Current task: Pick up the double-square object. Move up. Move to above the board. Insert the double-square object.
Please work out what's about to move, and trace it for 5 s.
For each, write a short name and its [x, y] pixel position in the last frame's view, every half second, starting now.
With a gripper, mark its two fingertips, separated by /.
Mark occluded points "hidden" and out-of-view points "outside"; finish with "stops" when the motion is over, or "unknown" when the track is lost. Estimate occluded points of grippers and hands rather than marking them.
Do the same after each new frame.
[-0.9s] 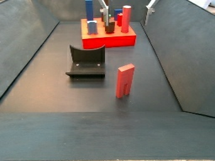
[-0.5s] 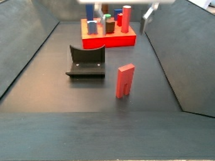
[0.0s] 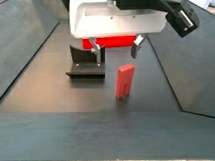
red double-square block: [125, 81] [125, 81] [124, 80] [122, 79] [122, 71] [124, 60] [133, 45] [140, 21] [136, 3] [128, 1] hidden
gripper: [101, 60]/[131, 57] [110, 77]/[137, 69] [118, 74]/[131, 71] [117, 72]/[130, 69] [114, 68]/[127, 66] [118, 52]/[132, 50] [123, 35]/[142, 30] outside outside outside outside

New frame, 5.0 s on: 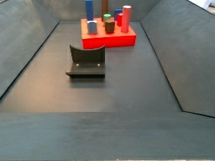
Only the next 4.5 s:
red double-square block: hidden hidden hidden hidden hidden [94, 1] [89, 5] [90, 11] [91, 17] [92, 20]
gripper: outside outside outside outside outside outside outside [86, 2]/[95, 2] [87, 12]/[95, 12] [88, 17]/[96, 17]

